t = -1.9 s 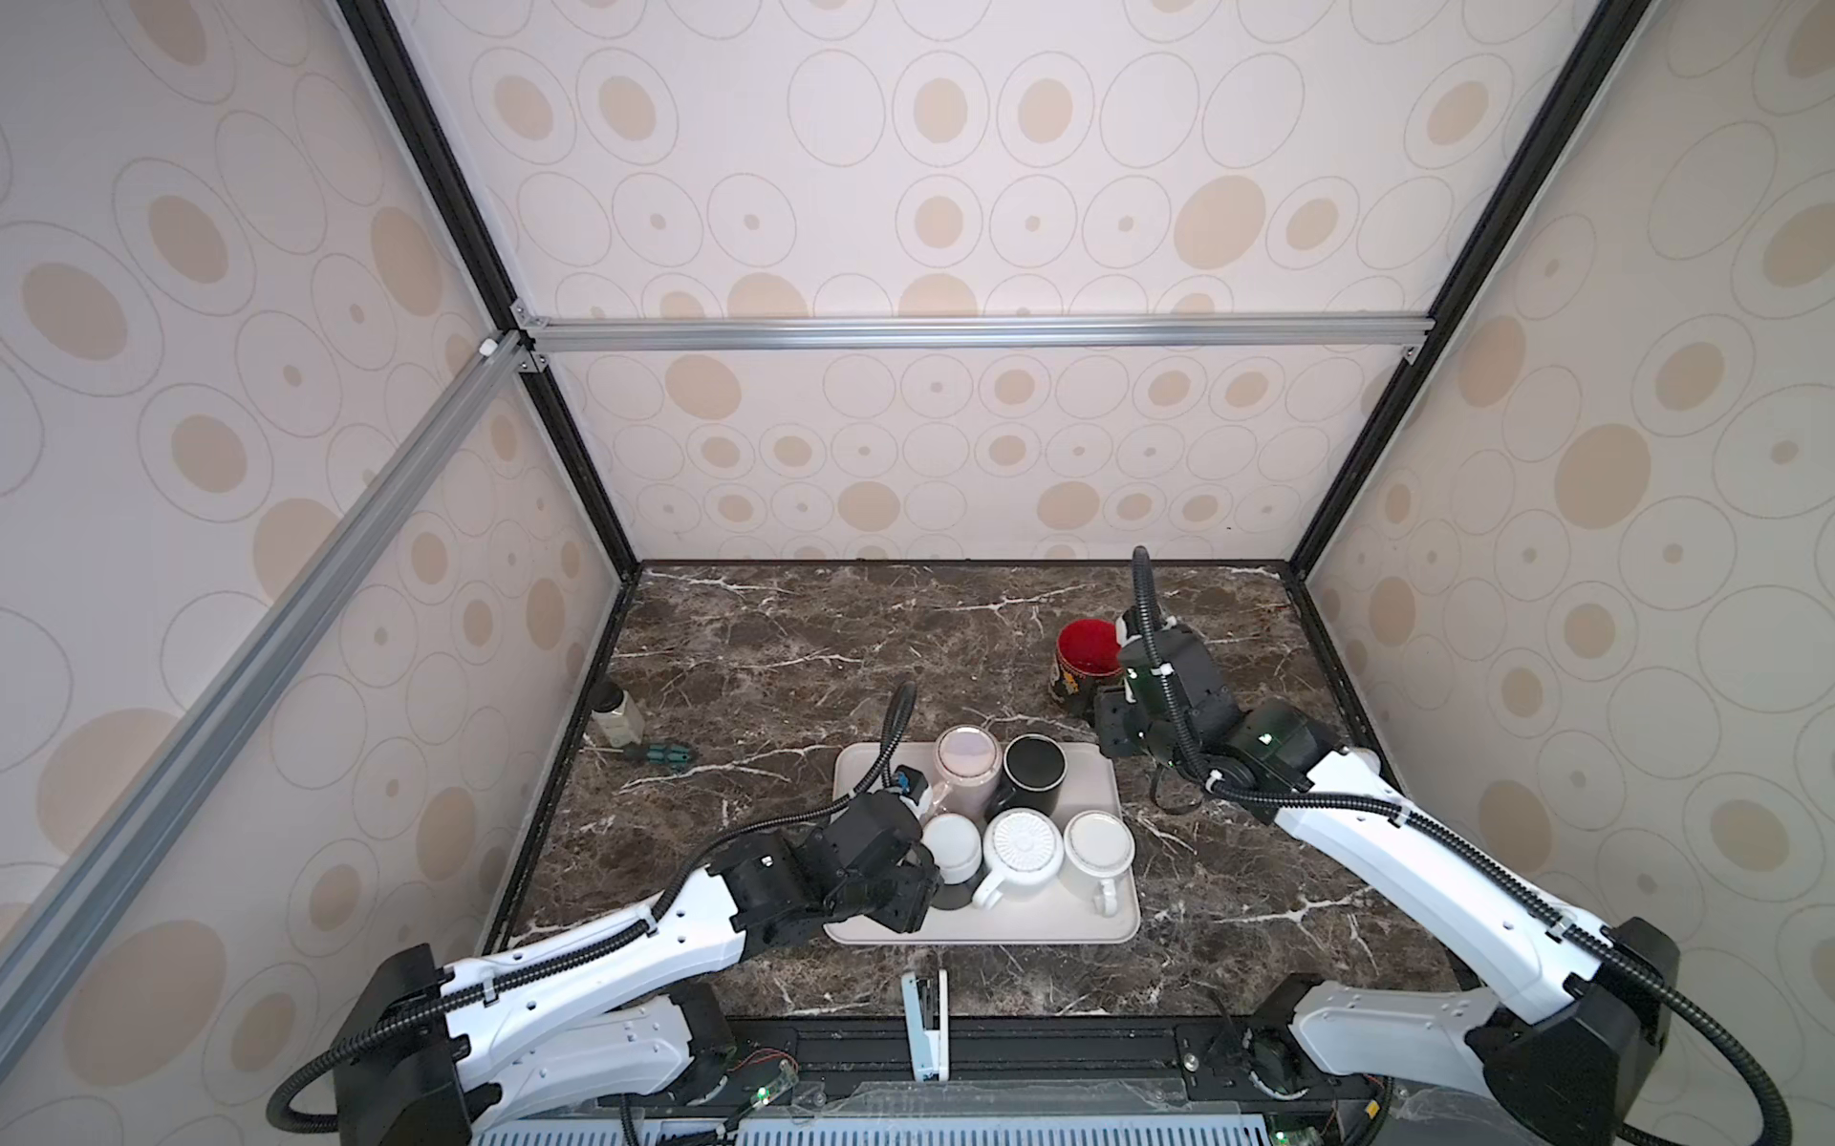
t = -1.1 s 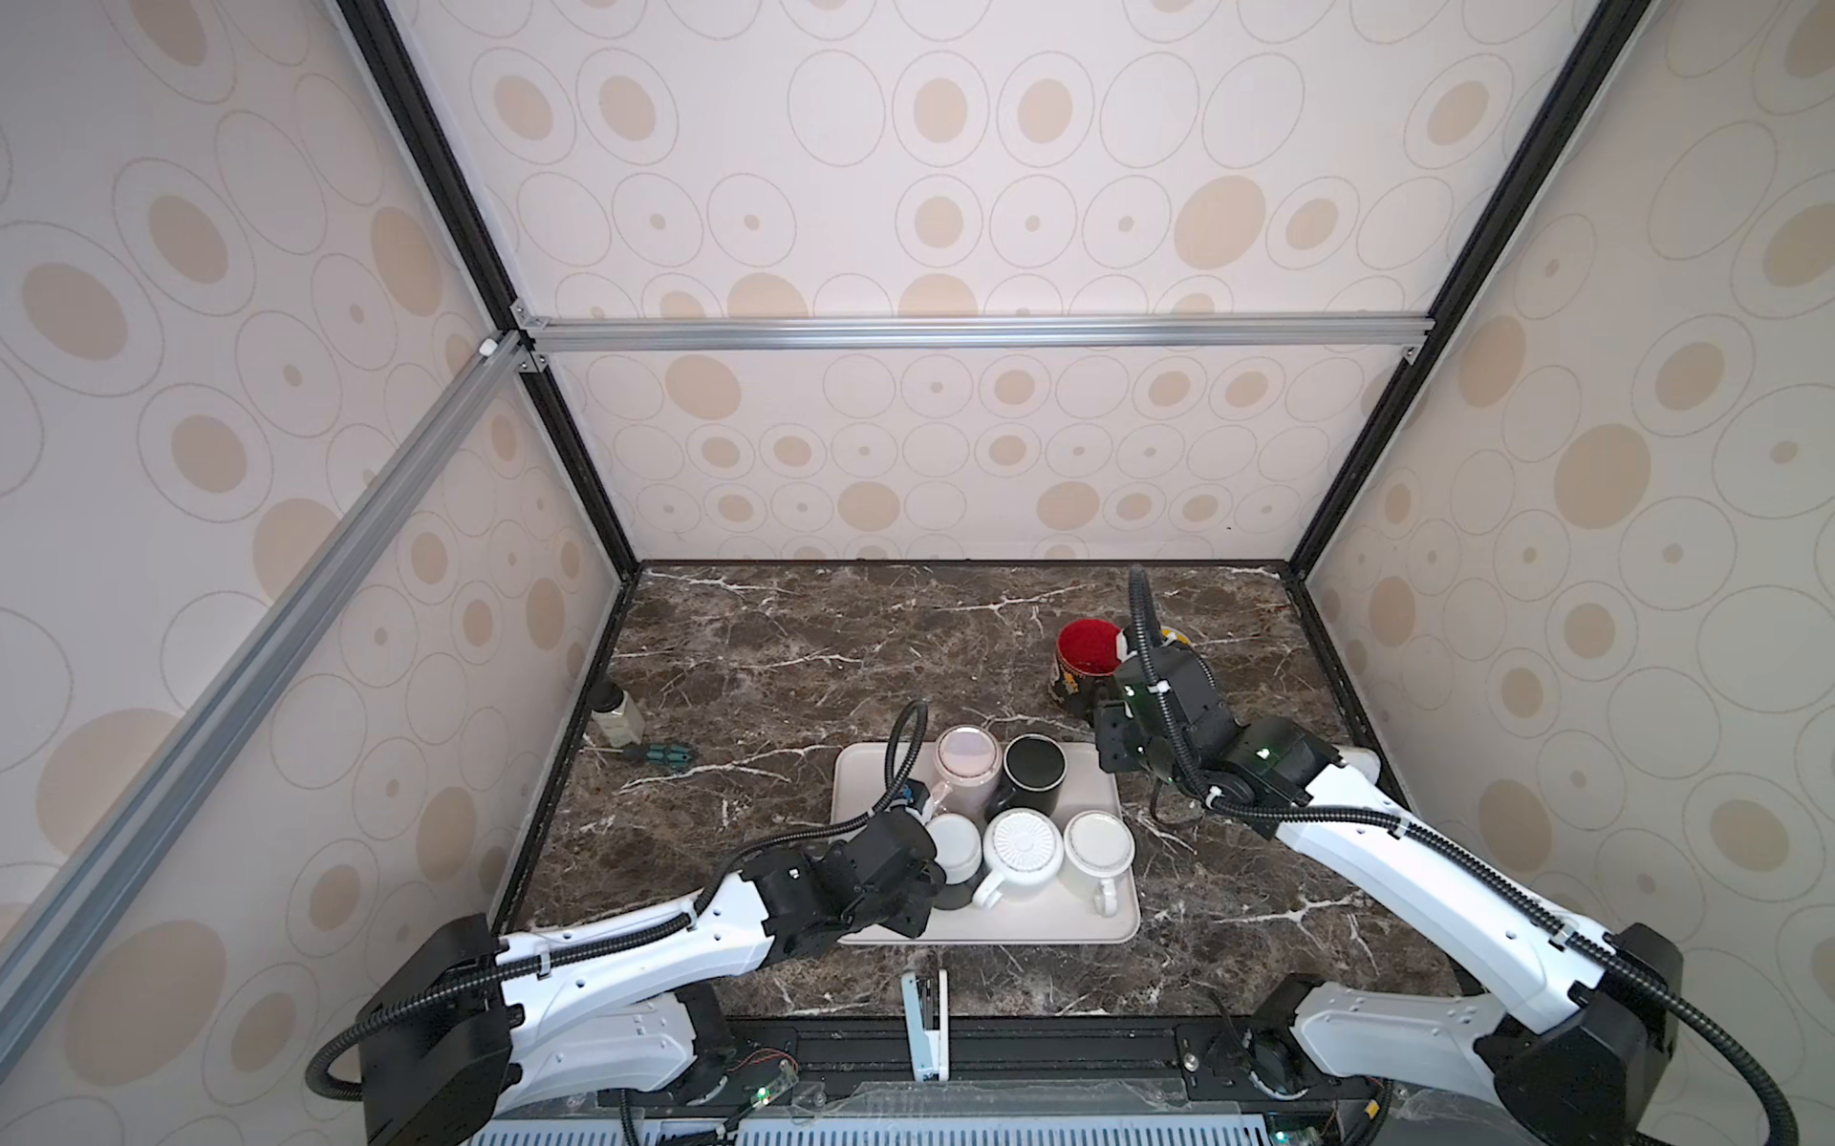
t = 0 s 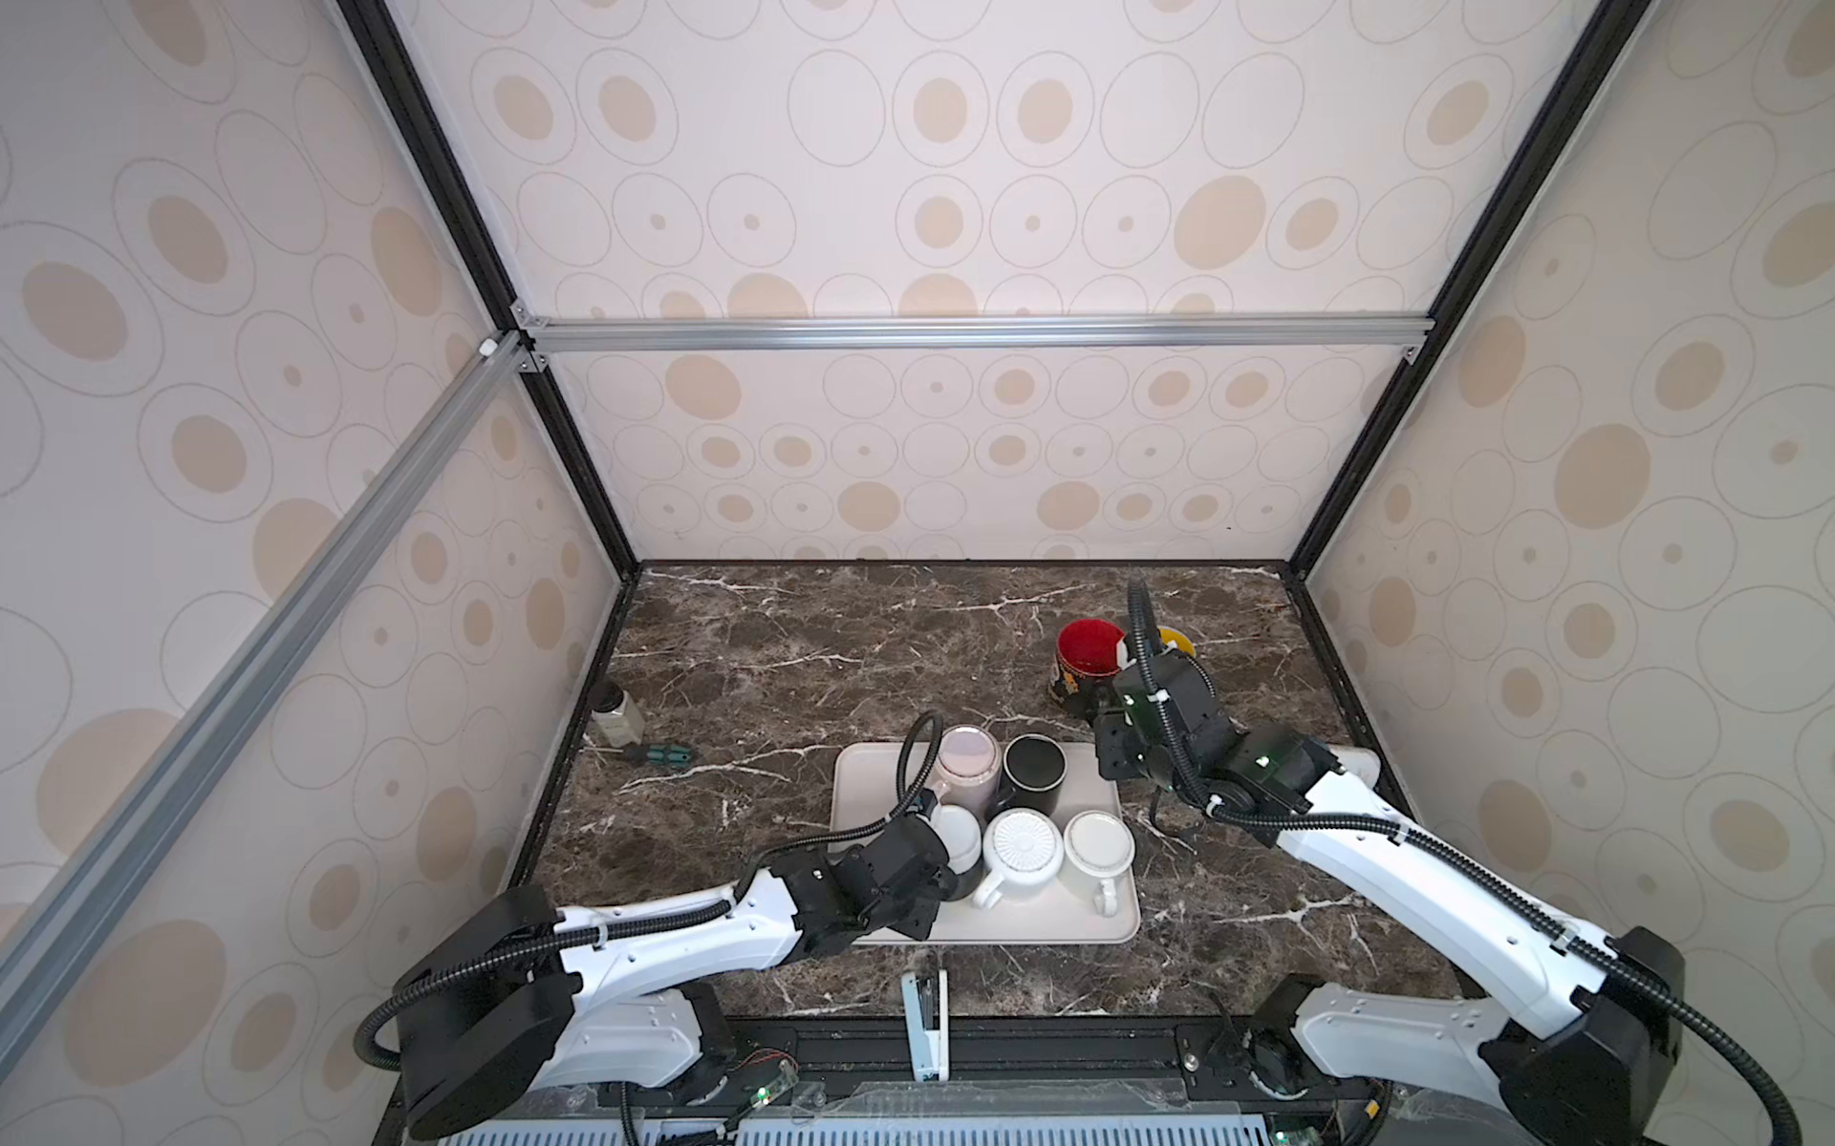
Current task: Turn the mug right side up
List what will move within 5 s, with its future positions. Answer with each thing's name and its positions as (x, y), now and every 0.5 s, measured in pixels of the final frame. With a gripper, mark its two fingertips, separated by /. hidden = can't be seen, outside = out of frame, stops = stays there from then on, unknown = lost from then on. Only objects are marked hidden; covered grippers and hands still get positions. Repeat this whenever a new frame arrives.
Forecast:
black mug with white base: (952, 854) (936, 852) (924, 851) (920, 850) (916, 847) (911, 842) (910, 834) (942, 776) (959, 686) (977, 663) (981, 655)
left gripper: (917, 885)/(929, 897) (910, 883)/(920, 893) (904, 882)/(913, 891) (900, 882)/(909, 891) (900, 881)/(908, 890) (896, 877)/(905, 885) (895, 870)/(904, 879) (927, 820)/(936, 829) (951, 734)/(958, 743) (966, 712)/(972, 720) (971, 701)/(977, 710)
right gripper: (1098, 759)/(1130, 739) (1087, 768)/(1117, 746) (1080, 775)/(1109, 752) (1078, 776)/(1107, 753) (1079, 777)/(1107, 754) (1081, 780)/(1110, 757) (1080, 785)/(1107, 758) (1086, 785)/(1089, 746) (1069, 783)/(1075, 749) (1020, 764)/(1029, 739) (998, 729)/(1011, 709)

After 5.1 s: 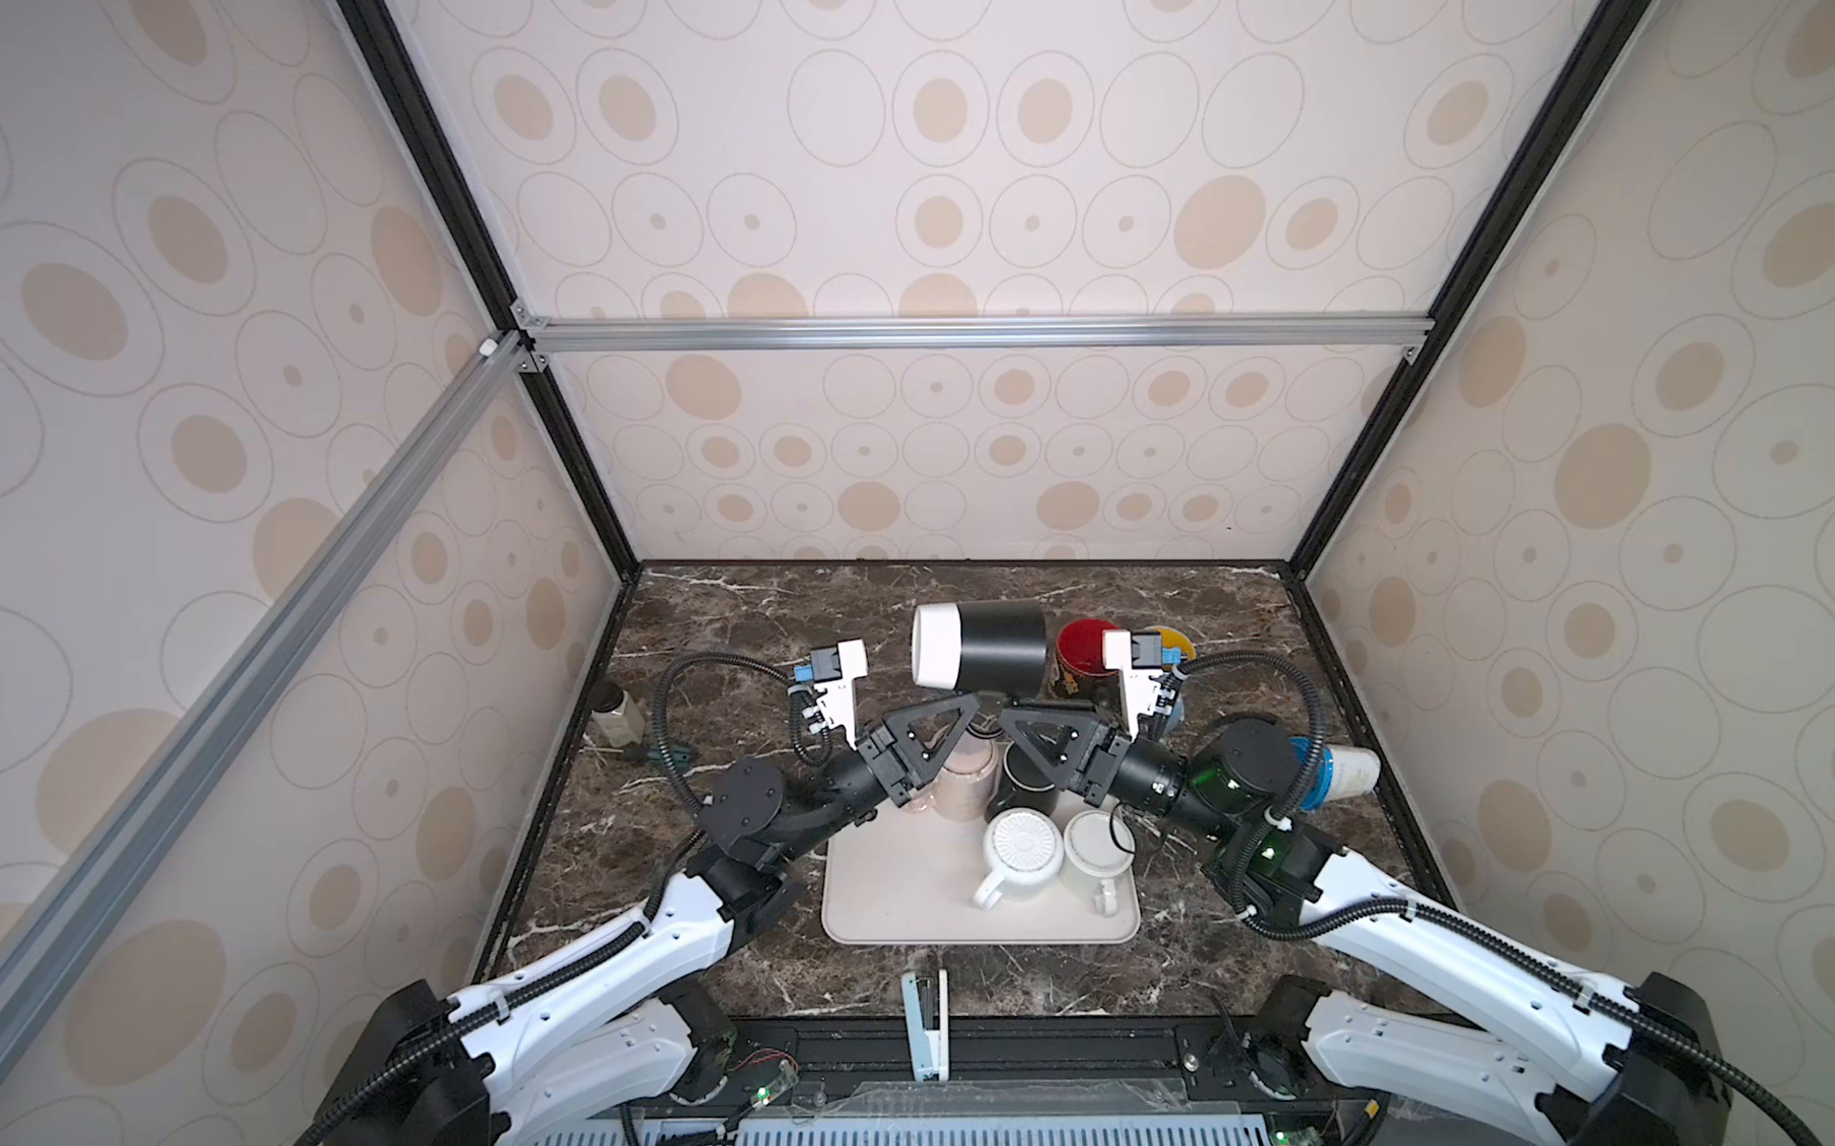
black mug with white base: (981, 653) (971, 639) (982, 619) (997, 602) (1005, 608) (1009, 626) (1014, 643) (1016, 659) (1019, 670) stops
left gripper: (972, 699)/(978, 708) (974, 685)/(980, 693) (919, 685)/(958, 695) (866, 696)/(934, 702) (882, 730)/(930, 716) (888, 739)/(933, 729) (892, 746)/(935, 738) (896, 749)/(936, 741) stops
right gripper: (995, 722)/(1009, 702) (983, 696)/(990, 685) (993, 673)/(999, 665) (1008, 656)/(1014, 647) (1013, 659)/(1022, 651) (1005, 675)/(1016, 668) (1001, 689)/(1012, 683) (1006, 700)/(1018, 695) (1012, 710)/(1024, 704) stops

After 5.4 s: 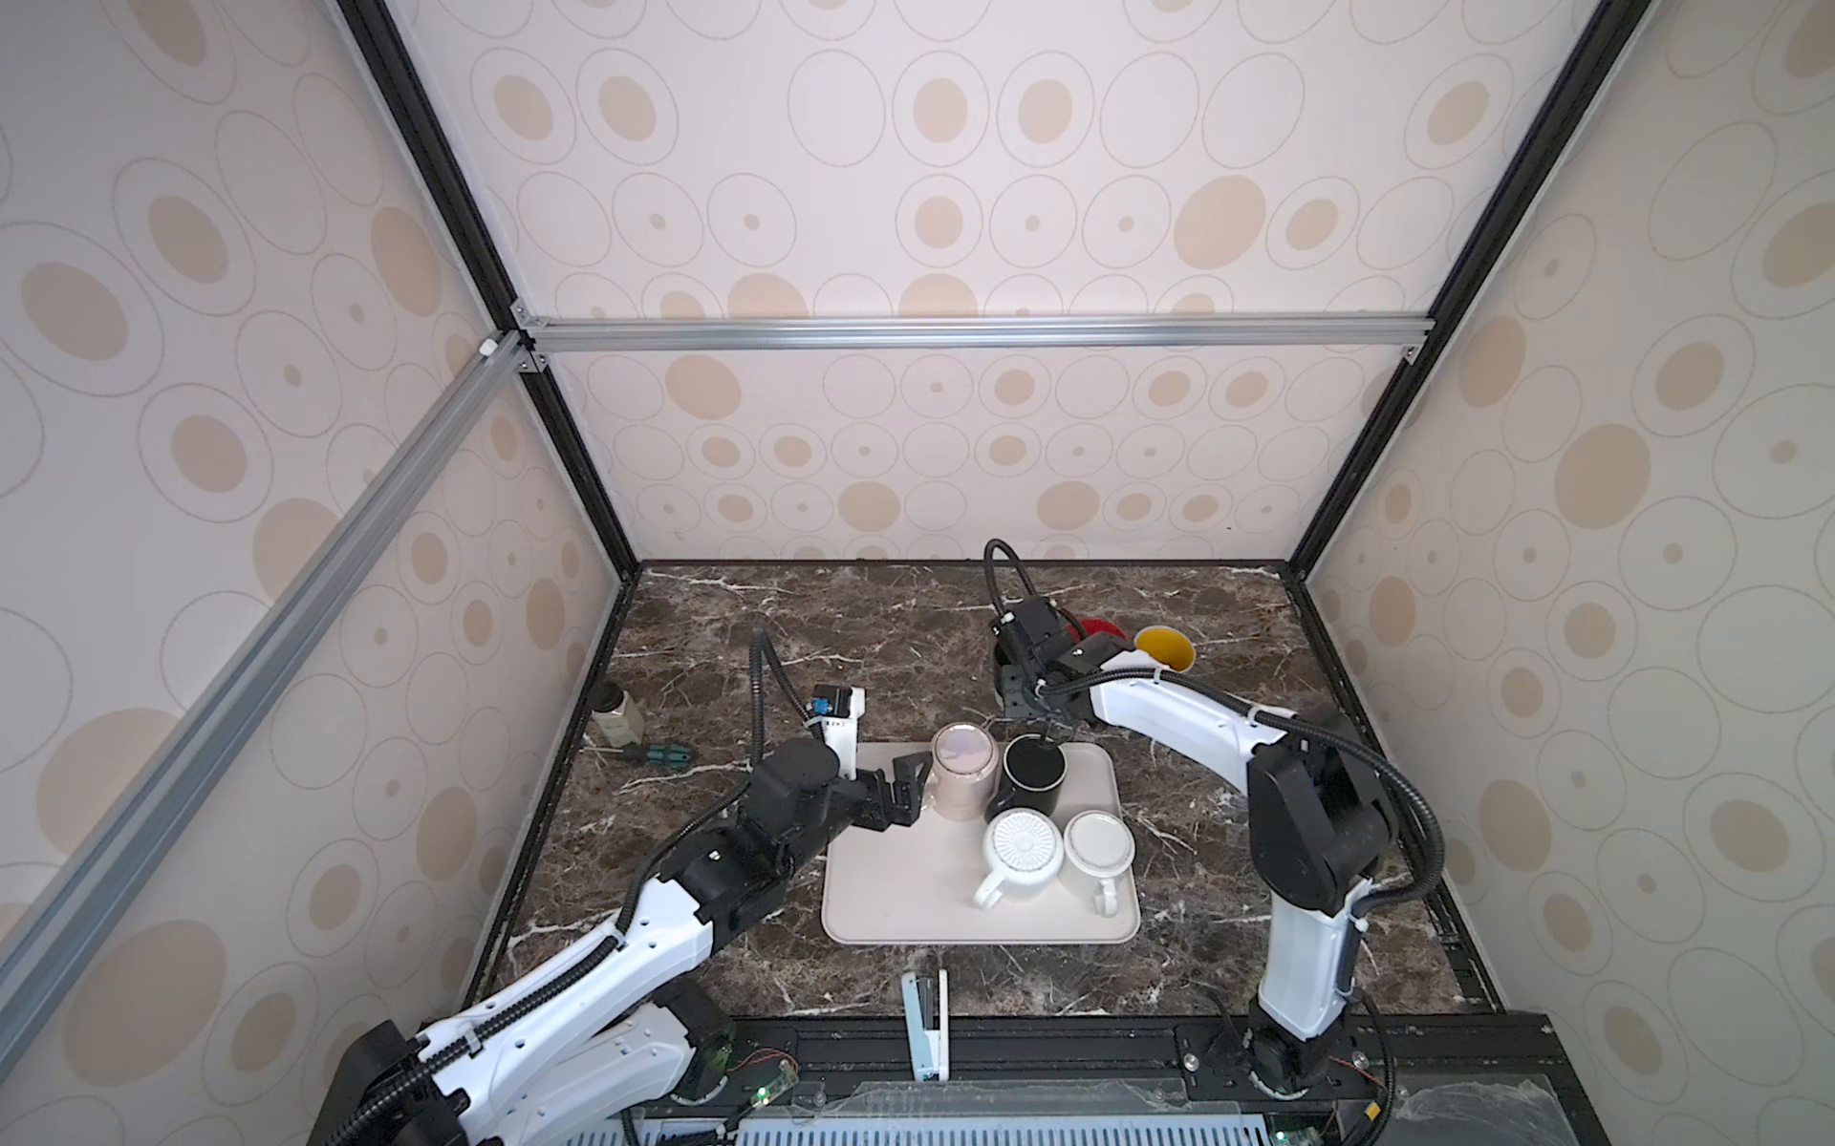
left gripper: (897, 759)/(935, 753) (893, 778)/(928, 784) (906, 788)/(946, 808) (923, 771)/(963, 792) (927, 768)/(965, 790) (920, 778)/(959, 803) (923, 782)/(954, 804) (935, 782)/(953, 798) (944, 782)/(955, 793) stops
right gripper: (1006, 713)/(1035, 702) (1023, 747)/(1052, 729) (1040, 780)/(1066, 755) stops

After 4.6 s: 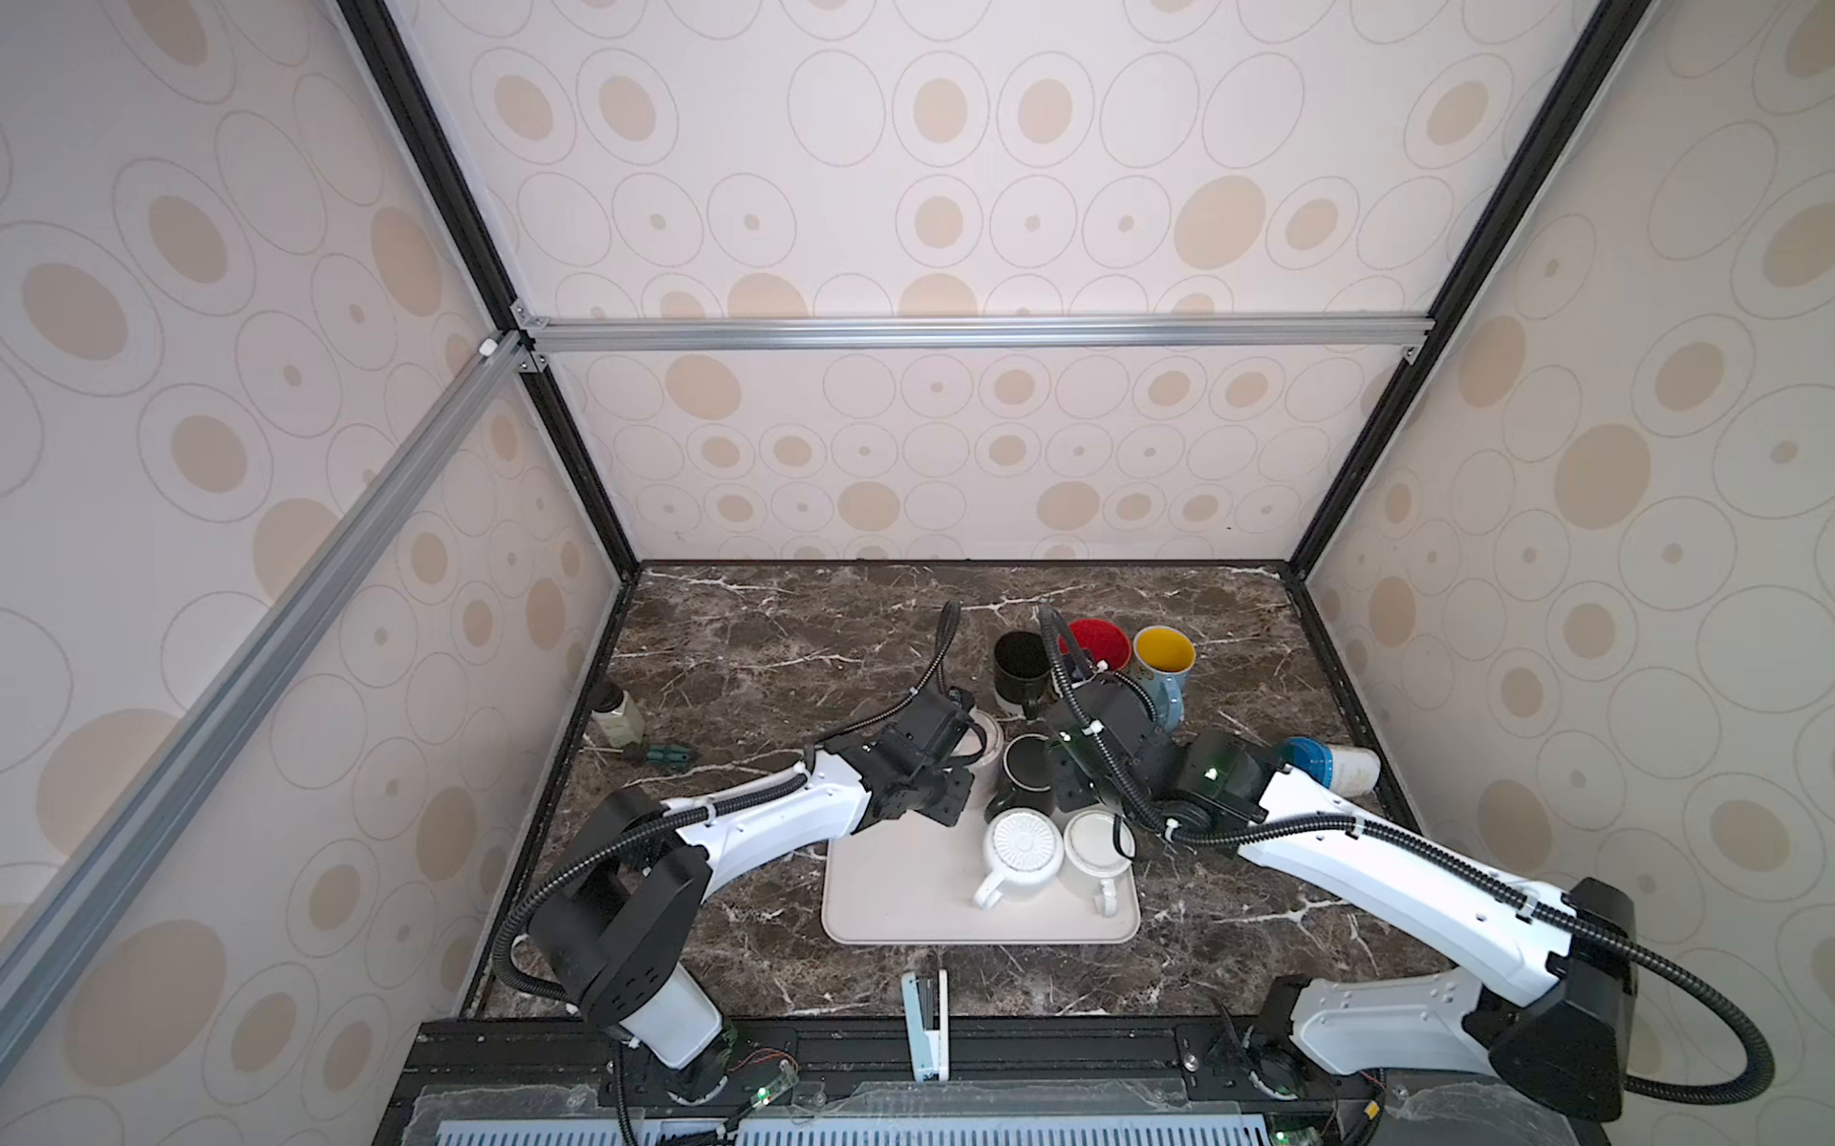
pink mug: (972, 756) (960, 747) (944, 735) (932, 704) (941, 658) (955, 639) (959, 632) (959, 621) (965, 618) (963, 618) (949, 615)
left gripper: (949, 779)/(958, 788) (938, 774)/(947, 783) (926, 766)/(935, 775) (916, 741)/(925, 749) (922, 698)/(931, 706) (933, 681)/(941, 689) (940, 676)/(946, 685) (944, 667)/(949, 676) (946, 665)/(952, 673) (944, 667)/(950, 675) (929, 663)/(941, 672)
right gripper: (1047, 782)/(1072, 753) (1039, 784)/(1063, 755) (1025, 788)/(1045, 758) (1000, 790)/(1013, 757) (980, 764)/(993, 740) (969, 728)/(986, 714) (971, 713)/(988, 700) (977, 712)/(994, 695) (969, 702)/(986, 685) (959, 689)/(972, 674) (951, 674)/(961, 664)

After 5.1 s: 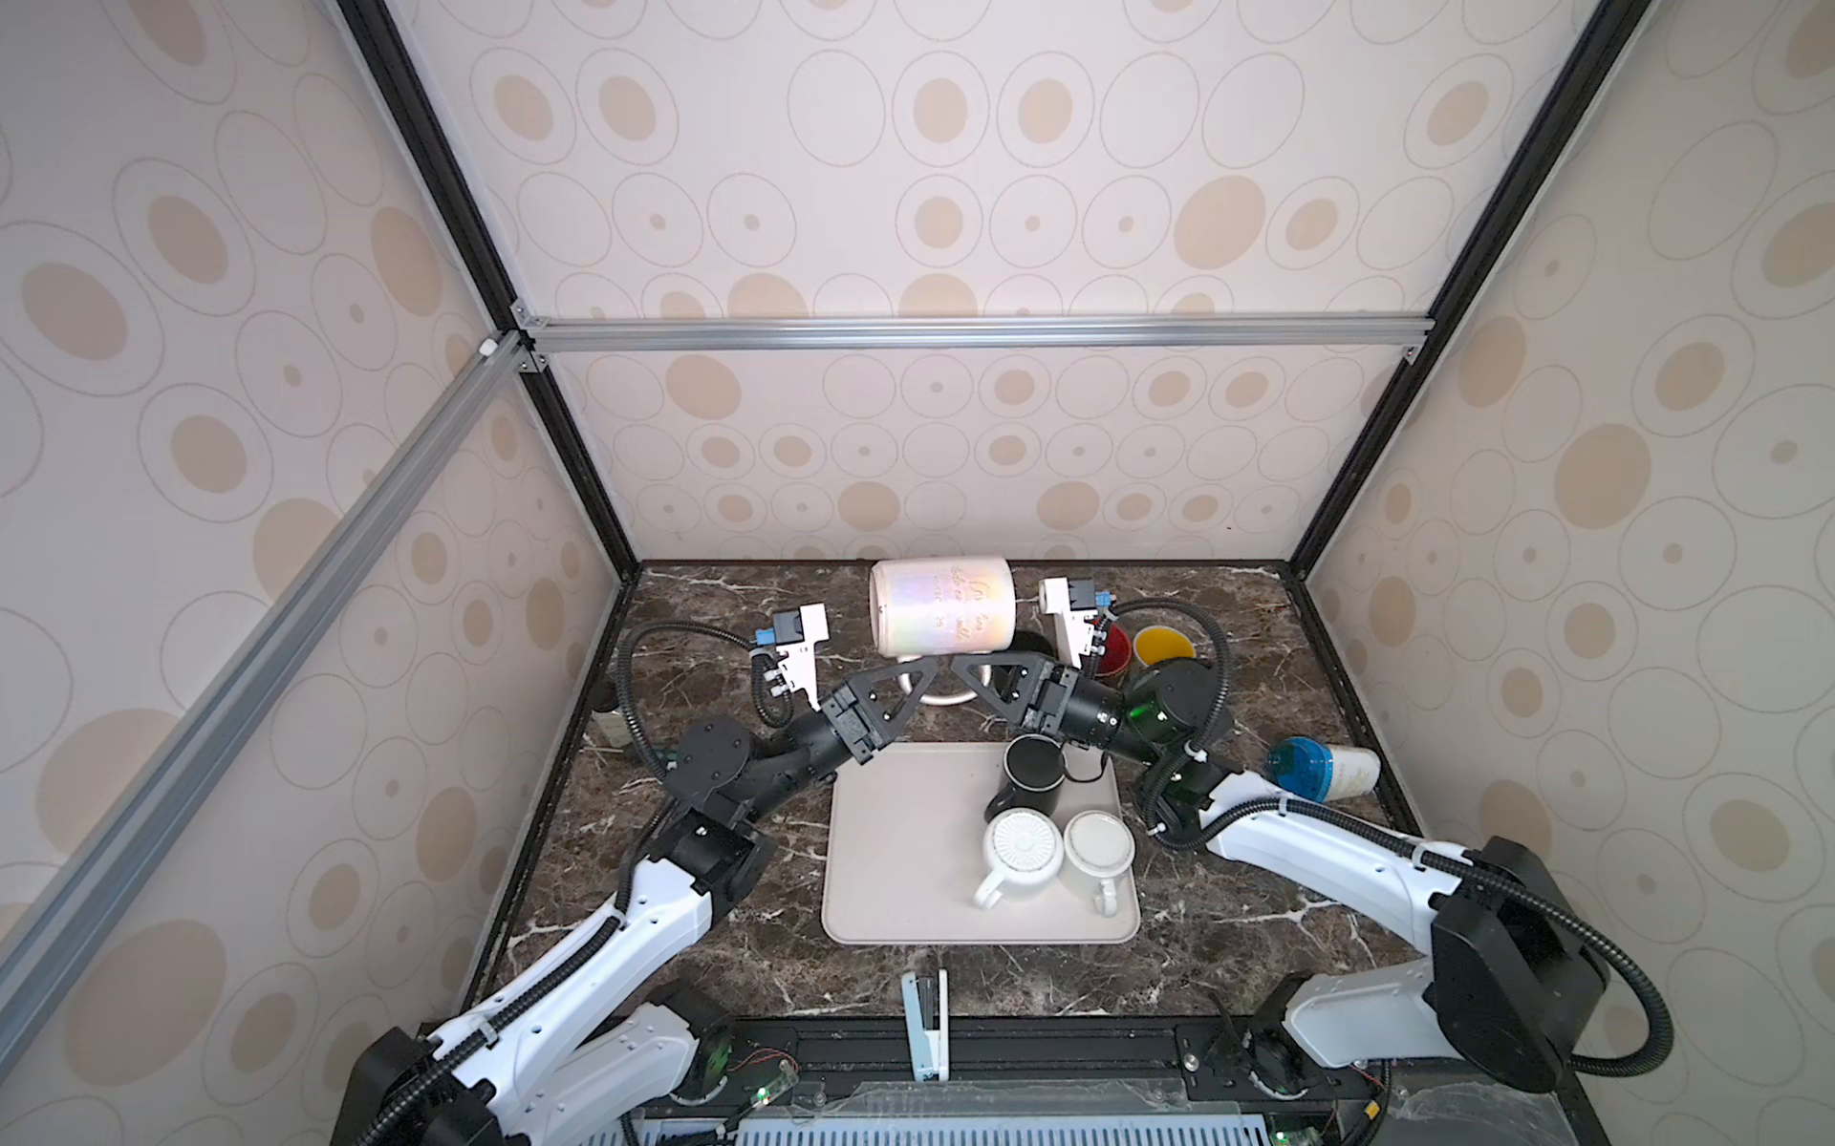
pink mug: (943, 613) (943, 627) (939, 621) (942, 623) (949, 635) (952, 657) (955, 665) stops
left gripper: (923, 662)/(938, 670) (868, 667)/(894, 678) (855, 702)/(886, 702) (859, 713)/(888, 712) (858, 719)/(887, 719) (857, 725)/(886, 725) (854, 731)/(886, 734) stops
right gripper: (949, 670)/(958, 662) (952, 680)/(960, 671) (947, 668)/(956, 659) (948, 669)/(959, 663) (945, 679)/(956, 673) (946, 697)/(958, 691) (950, 702)/(961, 697) (956, 709)/(968, 703) (951, 715)/(976, 702) (951, 716)/(982, 702) (971, 724)/(1003, 708)

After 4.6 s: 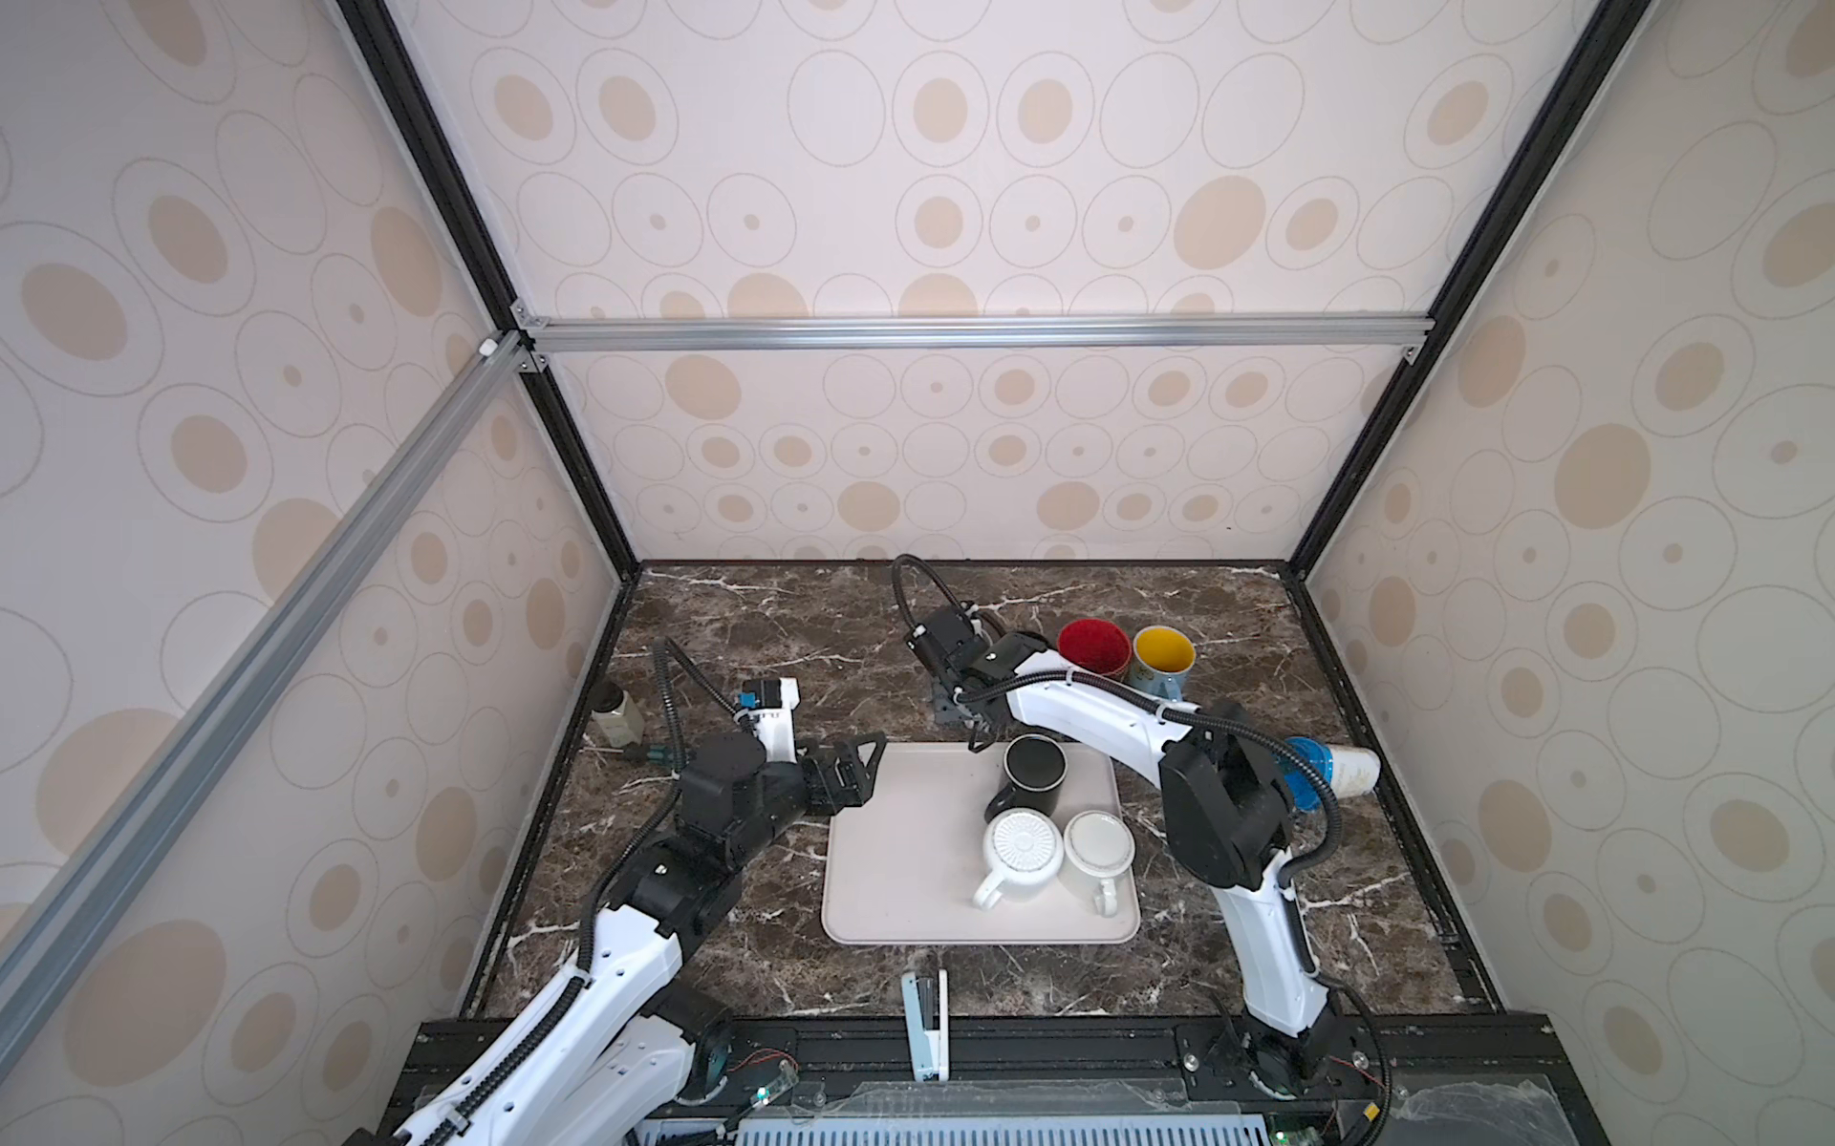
left gripper: (852, 739)/(886, 742) (854, 742)/(888, 744) (863, 768)/(906, 774) (929, 842)/(969, 854) (958, 871)/(989, 891) (968, 875)/(999, 899) (979, 878)/(1005, 902) (986, 880)/(1006, 900) (990, 881)/(1005, 896) stops
right gripper: (952, 716)/(983, 702) (976, 726)/(1007, 709) (1021, 765)/(1049, 742) (1061, 805)/(1081, 771) (1087, 822)/(1107, 785) (1089, 824)/(1111, 789) stops

